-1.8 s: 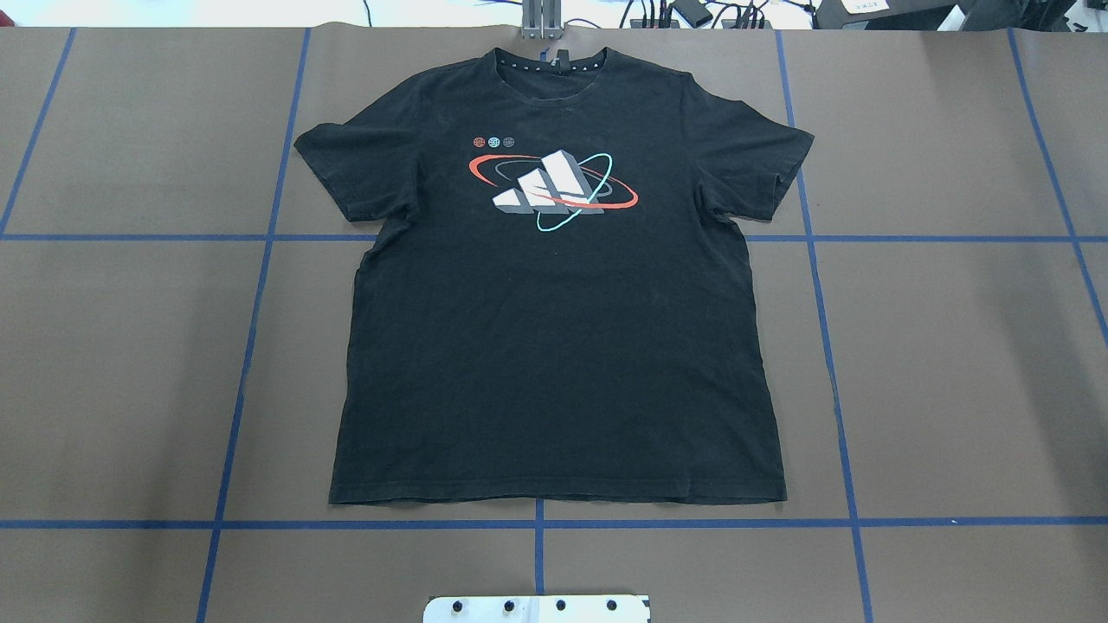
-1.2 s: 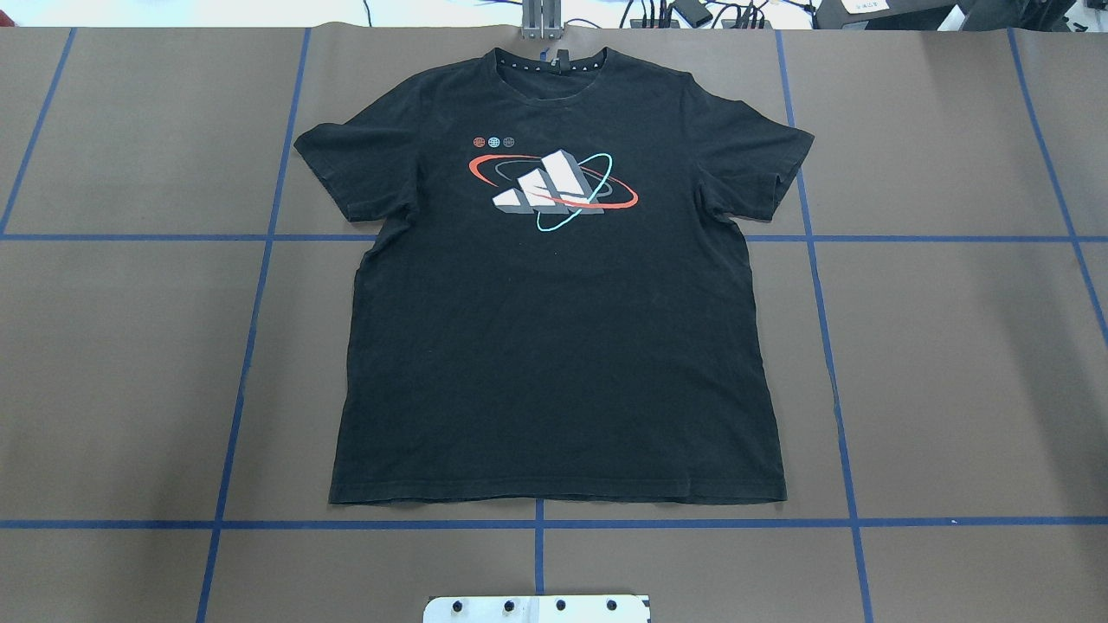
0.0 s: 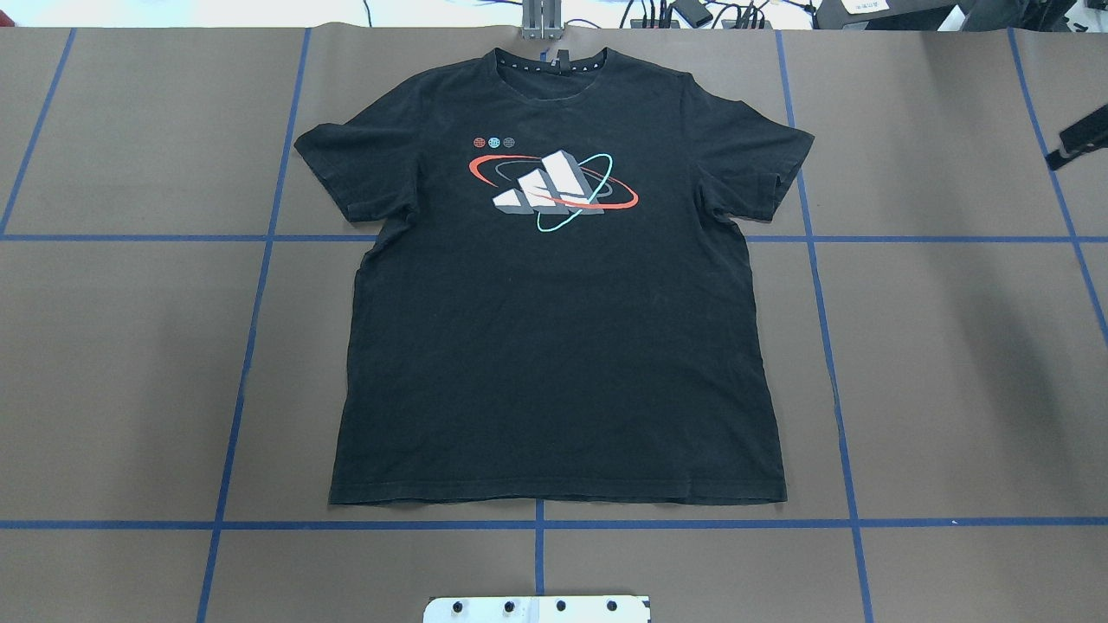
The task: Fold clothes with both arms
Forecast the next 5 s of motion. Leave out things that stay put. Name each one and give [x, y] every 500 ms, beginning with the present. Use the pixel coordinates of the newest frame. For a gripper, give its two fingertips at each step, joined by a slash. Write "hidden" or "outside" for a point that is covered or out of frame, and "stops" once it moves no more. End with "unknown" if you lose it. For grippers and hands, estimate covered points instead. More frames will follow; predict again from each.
robot's right gripper: [1051, 165]/outside [918, 134]/[975, 135] [825, 125]/[881, 129] [796, 123]/[847, 127] [795, 126]/[838, 133] [790, 134]/[828, 140] [786, 138]/[818, 143] [792, 139]/[807, 141] [793, 130]/[795, 130] [725, 106]/[727, 107] [665, 98]/[667, 99]

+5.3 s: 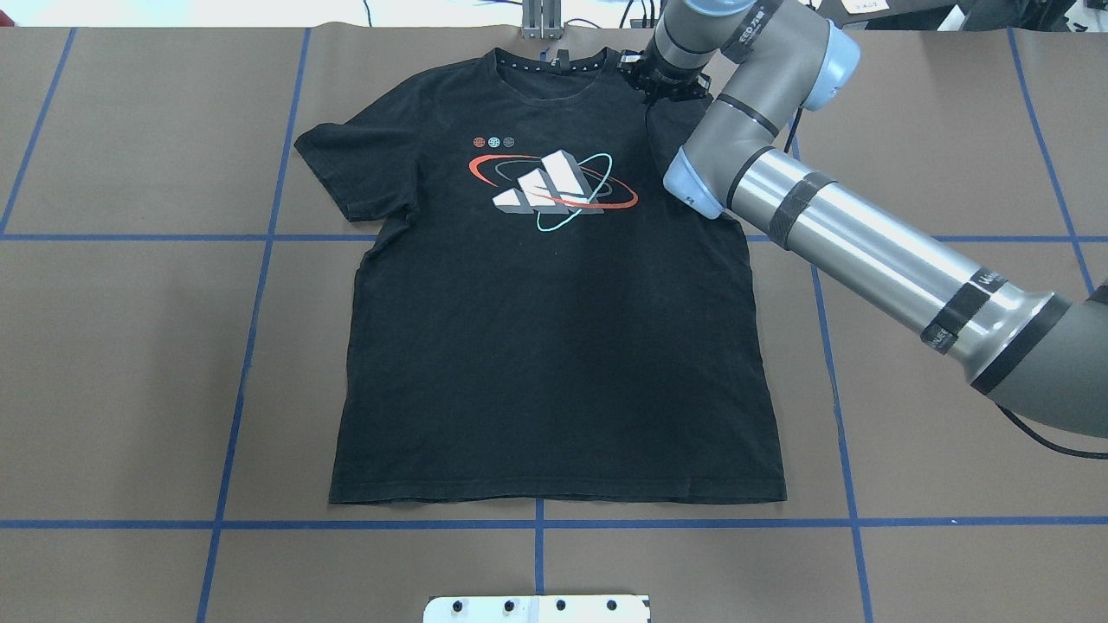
robot's left gripper: outside outside outside outside/[15, 115] [111, 82]/[163, 99] [221, 96]/[273, 106] [260, 106]/[311, 117] [268, 115]/[316, 126] [288, 127]/[322, 135] [299, 136]/[329, 145] [305, 140]/[329, 147]
robot's right gripper: [647, 101]/[649, 102] [627, 118]/[629, 118] [615, 115]/[640, 122] [633, 92]/[691, 100] [721, 79]/[783, 83] [874, 93]/[936, 90] [948, 114]/[1009, 106] [950, 114]/[1011, 105] [947, 114]/[1008, 105] [938, 117]/[999, 108] [935, 119]/[995, 110]

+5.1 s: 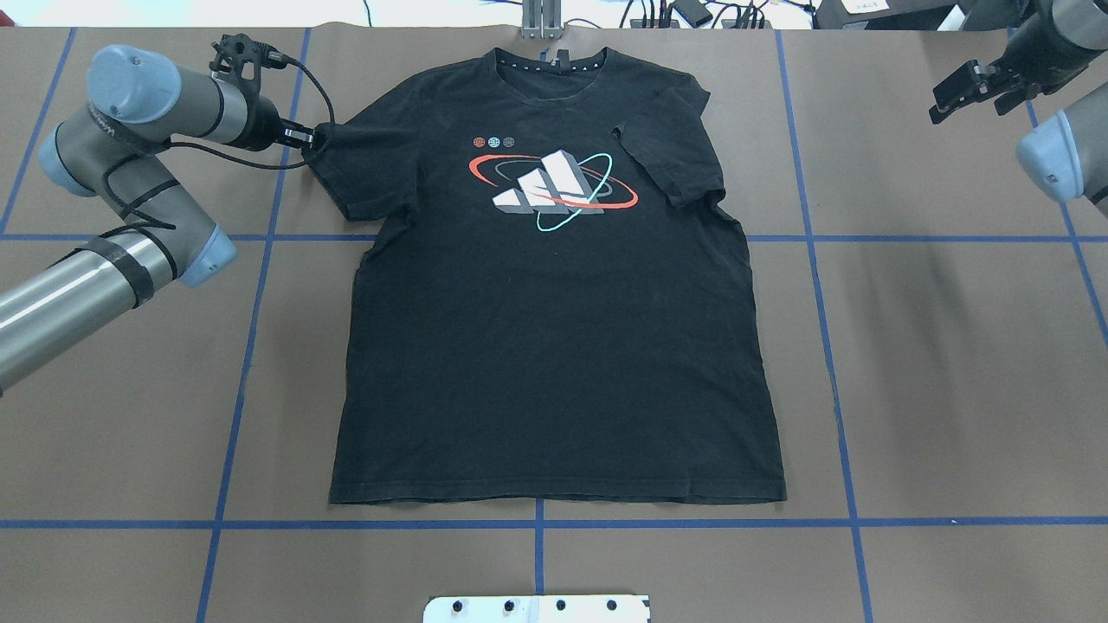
robot's left gripper: [307, 141]/[327, 146] [314, 143]/[322, 145] [323, 139]/[324, 139] [389, 125]/[390, 125] [472, 126]/[473, 126] [498, 128]/[499, 128] [503, 135]/[516, 130] [480, 150]/[535, 139] [414, 199]/[469, 191] [326, 300]/[381, 298] [298, 408]/[358, 410]
robot's right gripper: [933, 119]/[993, 110] [925, 119]/[986, 111] [923, 119]/[984, 111] [923, 120]/[984, 112] [922, 120]/[983, 112] [921, 121]/[982, 113] [918, 122]/[979, 114] [886, 117]/[948, 117] [852, 191]/[917, 200] [841, 313]/[911, 323] [849, 398]/[924, 407]

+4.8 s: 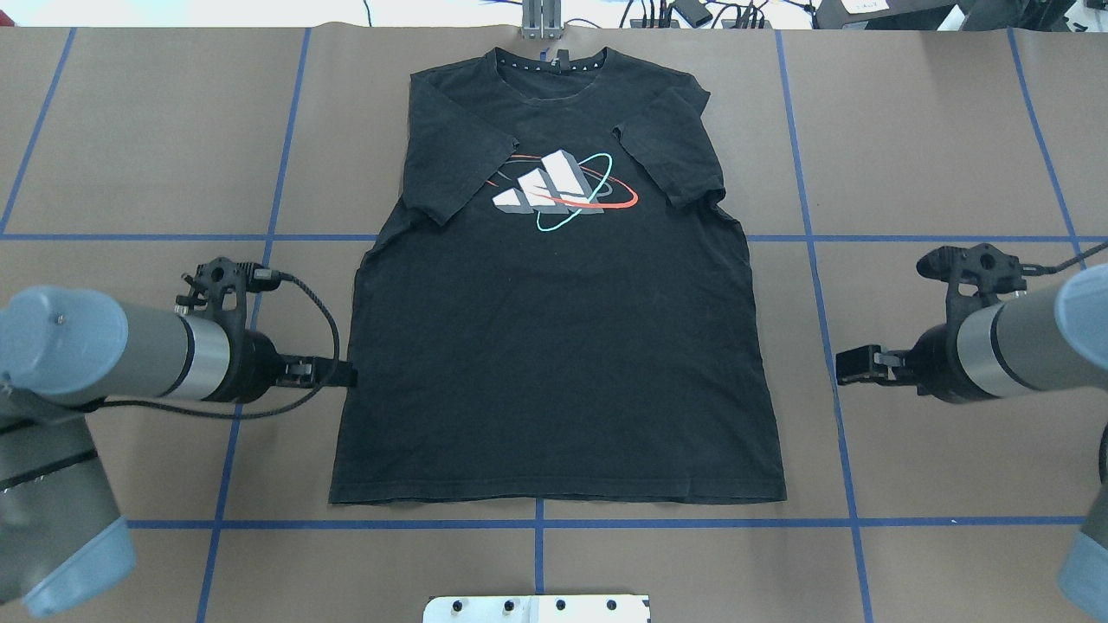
robot's left gripper: [297, 377]/[356, 379] [303, 456]/[365, 458] [306, 480]/[368, 482] [321, 484]/[369, 485] [331, 484]/[365, 485] [329, 486]/[361, 486] [330, 487]/[359, 488] [329, 488]/[357, 489] [325, 489]/[350, 490] [327, 491]/[348, 491] [337, 492]/[342, 492]
robot's right gripper: [842, 377]/[915, 387] [839, 428]/[915, 437] [830, 435]/[906, 445] stops

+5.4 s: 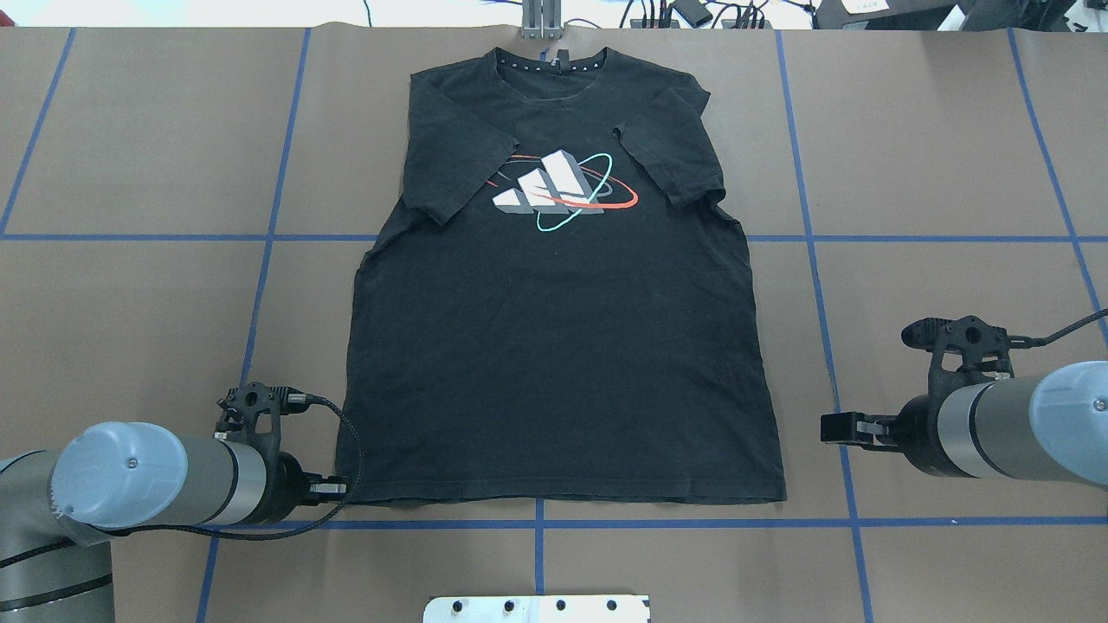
black printed T-shirt: [556, 291] [556, 291] [556, 291] [556, 291] [556, 291] [556, 291] [556, 291] [556, 291] [556, 291] [556, 314] [558, 371]
robot's left gripper: [339, 491]/[341, 491] [342, 491]/[344, 491] [346, 489]/[348, 489] [347, 489]/[349, 489] [347, 489]/[349, 489] [347, 489]/[349, 489] [347, 489]/[349, 489] [347, 489]/[349, 489] [347, 489]/[349, 489] [333, 502]/[335, 503] [304, 573]/[306, 573]
robot's right gripper: [828, 435]/[904, 445] [794, 428]/[866, 438] [761, 436]/[828, 447] [761, 465]/[819, 473] [770, 481]/[803, 486] [771, 487]/[798, 490] [767, 491]/[794, 495] [775, 493]/[790, 495] [781, 493]/[782, 493] [794, 503]/[795, 503] [839, 567]/[839, 567]

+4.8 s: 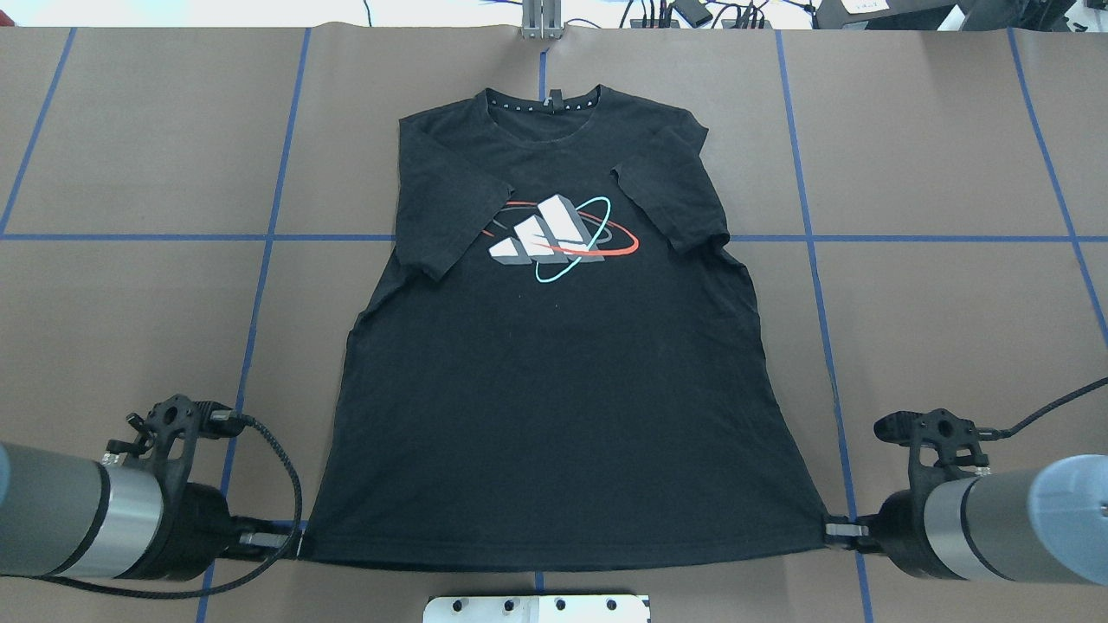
black printed T-shirt: [557, 351] [560, 401] [561, 376] [561, 327] [561, 309] [560, 296] [558, 281] [556, 272] [555, 266] stops
robot's left gripper: [310, 546]/[312, 546] [306, 610]/[308, 610] [325, 532]/[327, 532] [325, 404]/[327, 403] [333, 330]/[335, 329] [358, 256]/[360, 255] [351, 200]/[353, 200] [341, 172]/[343, 172] [346, 165]/[348, 164] [360, 158]/[362, 157] [362, 159]/[364, 158]
robot's right gripper: [831, 540]/[831, 540] [844, 606]/[844, 606] [856, 505]/[857, 505] [860, 427]/[861, 427] [854, 385]/[854, 385] [807, 318]/[807, 318] [802, 263]/[802, 263] [802, 213]/[802, 213] [769, 184]/[769, 184] [757, 173]/[757, 173] [758, 166]/[758, 166]

